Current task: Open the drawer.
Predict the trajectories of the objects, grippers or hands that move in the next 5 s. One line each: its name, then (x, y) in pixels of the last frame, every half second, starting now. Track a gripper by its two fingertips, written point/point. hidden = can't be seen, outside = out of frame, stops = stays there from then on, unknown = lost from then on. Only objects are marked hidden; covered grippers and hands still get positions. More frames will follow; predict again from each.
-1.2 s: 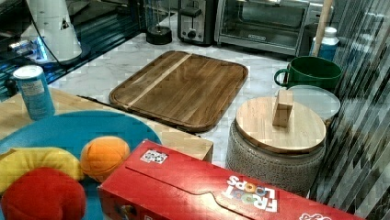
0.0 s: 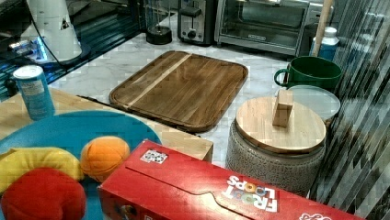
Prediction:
wooden drawer with black handle: (99, 153) (99, 153) (99, 153) (99, 153) (99, 153) (99, 153) (99, 153) (100, 152) (101, 152) (108, 146) (118, 137)
robot gripper: outside outside (169, 46)/(191, 39) (162, 74)/(181, 64) (154, 96)/(173, 83) (146, 106)/(167, 95) (138, 117)/(161, 106) (134, 118)/(161, 107) (130, 119)/(161, 108) (137, 115)/(167, 105) (151, 108)/(177, 99)

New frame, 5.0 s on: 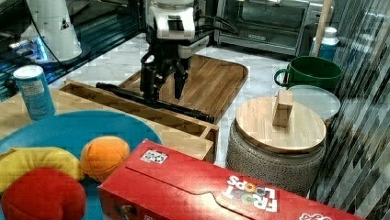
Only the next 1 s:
wooden drawer with black handle: (118, 137) (133, 125) (147, 112)
robot gripper: (151, 108)/(177, 99) (164, 98)/(188, 90) (178, 87)/(199, 81)

